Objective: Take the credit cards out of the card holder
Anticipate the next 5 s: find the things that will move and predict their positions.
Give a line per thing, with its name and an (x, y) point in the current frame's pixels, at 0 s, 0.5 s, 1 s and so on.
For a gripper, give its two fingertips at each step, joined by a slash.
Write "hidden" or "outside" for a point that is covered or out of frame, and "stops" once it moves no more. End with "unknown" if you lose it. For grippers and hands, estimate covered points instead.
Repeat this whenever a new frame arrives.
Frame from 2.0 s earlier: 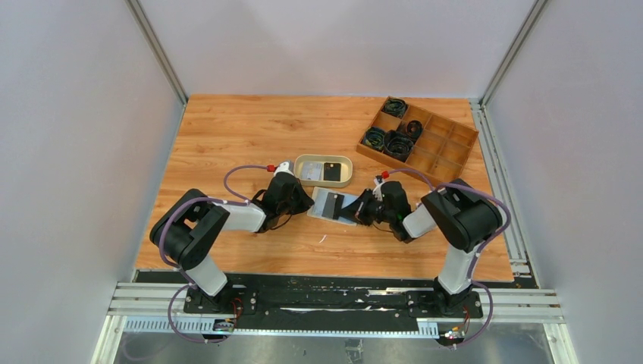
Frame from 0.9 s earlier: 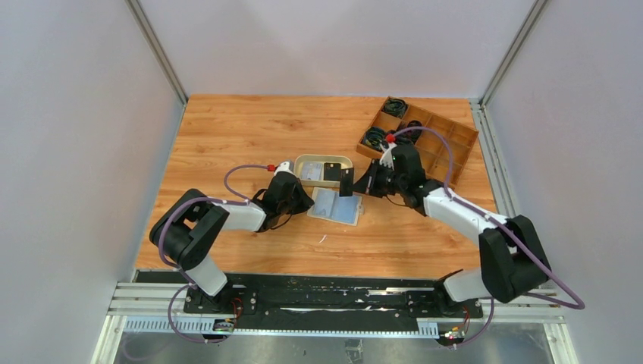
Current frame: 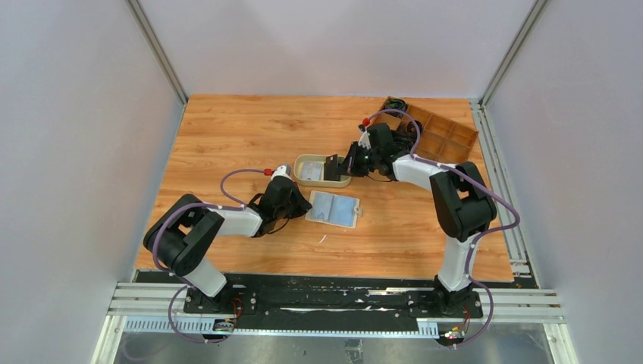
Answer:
robot's right gripper: (337, 172)/(337, 172) (340, 174)/(340, 174) (342, 163)/(350, 165) (331, 180)/(347, 178) (318, 193)/(334, 191) (312, 195)/(329, 192) (314, 202)/(331, 199) (314, 202)/(331, 199) (308, 202)/(325, 199) (309, 203)/(326, 198) (319, 204)/(336, 198)

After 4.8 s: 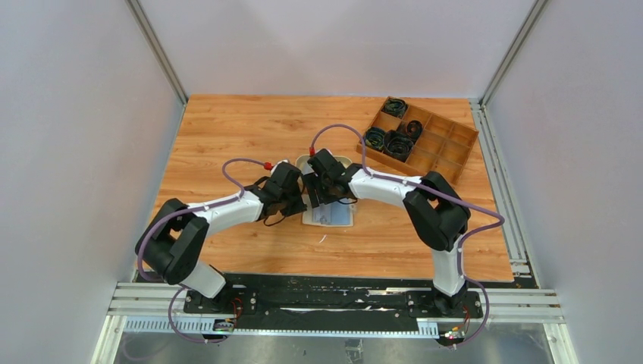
robot's right gripper: (314, 203)/(331, 198) (324, 204)/(342, 196) (321, 193)/(344, 182) (319, 206)/(335, 206) (320, 204)/(332, 207) (316, 205)/(327, 210) (317, 212)/(321, 216) (321, 218)/(321, 218) (324, 219)/(324, 219) (331, 222)/(331, 222) (323, 211)/(328, 215)

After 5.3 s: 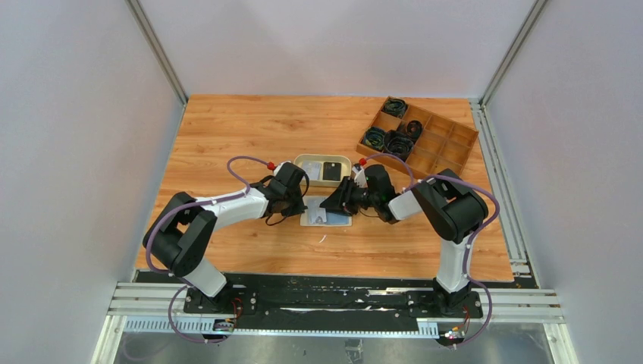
silver credit card: (318, 210) (314, 211) (314, 211) (318, 212) (318, 212) (319, 212) (323, 206) (316, 156) (309, 158) (309, 163) (311, 169)
robot's right gripper: (321, 206)/(325, 210) (310, 209)/(315, 213) (312, 208)/(317, 212) (324, 217)/(326, 219) (324, 216)/(327, 218) (324, 216)/(325, 217) (332, 214)/(332, 214) (321, 160)/(321, 160) (314, 161)/(314, 161) (314, 170)/(314, 170) (313, 174)/(314, 174)

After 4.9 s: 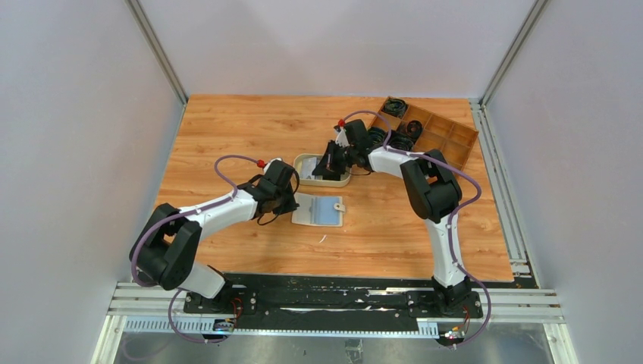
robot's left gripper: (295, 206)/(295, 206) (294, 207)/(294, 207) (301, 205)/(301, 205) (307, 203)/(307, 203) (306, 204)/(306, 204) (306, 204)/(306, 204) (305, 203)/(305, 203) (305, 200)/(305, 200) stops
robot's right gripper: (314, 174)/(314, 174) (313, 175)/(322, 178) (308, 168)/(326, 164) (312, 205)/(330, 200) (307, 202)/(325, 197) (305, 199)/(322, 194) (316, 207)/(333, 199) (330, 205)/(347, 195) (307, 196)/(323, 188) (305, 201)/(321, 193) (304, 206)/(320, 199)

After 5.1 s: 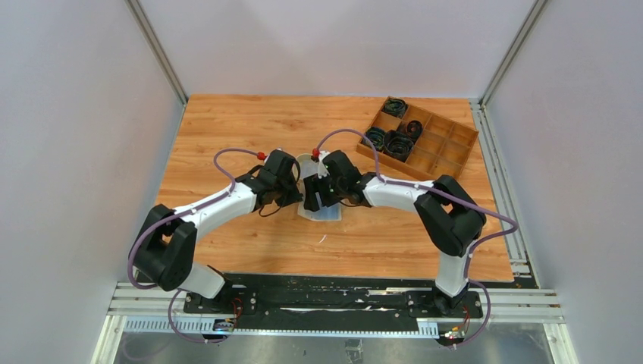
beige card holder with blue sleeves: (320, 204) (320, 204) (320, 204) (321, 197) (321, 178) (321, 164) (325, 147) (325, 136) (324, 132) (322, 131) (316, 133)
robot's left gripper: (301, 198)/(301, 198) (301, 197)/(301, 197) (301, 197)/(301, 197) (304, 190)/(304, 190) (315, 164)/(315, 164) (315, 153)/(315, 153) (314, 137)/(314, 137) (316, 128)/(316, 128) (316, 126)/(316, 126) (316, 123)/(316, 123) (304, 125)/(304, 125)
robot's right gripper: (305, 207)/(321, 200) (318, 203)/(335, 196) (337, 197)/(356, 188) (328, 182)/(347, 175) (325, 165)/(336, 162) (337, 148)/(337, 149) (335, 142)/(333, 144) (329, 138)/(325, 139) (328, 135)/(324, 136) stops

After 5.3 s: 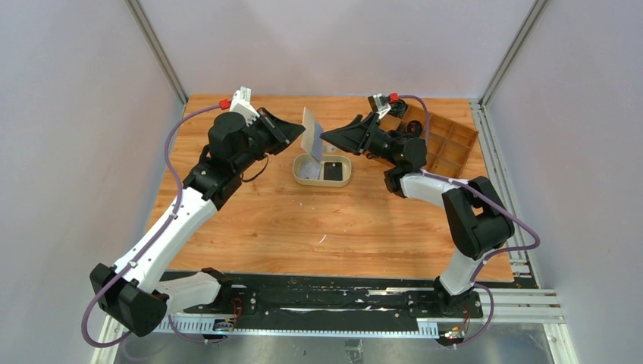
beige card holder with blue sleeves: (312, 135) (311, 135) (309, 135) (308, 136) (312, 147) (304, 165) (294, 175) (289, 191) (274, 198) (268, 195) (266, 194)
robot's left gripper: (303, 126)/(303, 126) (303, 126)/(303, 126) (303, 126)/(303, 126) (296, 124)/(296, 124) (292, 133)/(292, 133) (294, 151)/(294, 151) (294, 156)/(294, 156) (301, 184)/(301, 184) (299, 179)/(299, 179) (248, 177)/(255, 170) (234, 192)/(250, 183)
robot's right gripper: (326, 134)/(320, 134) (316, 136)/(311, 139) (313, 135)/(308, 139) (314, 137)/(308, 139) (314, 139)/(309, 141) (314, 165)/(312, 167) (311, 171)/(310, 174) (323, 180)/(324, 182) (324, 186)/(326, 188) (327, 188)/(332, 188) (328, 195)/(335, 194)

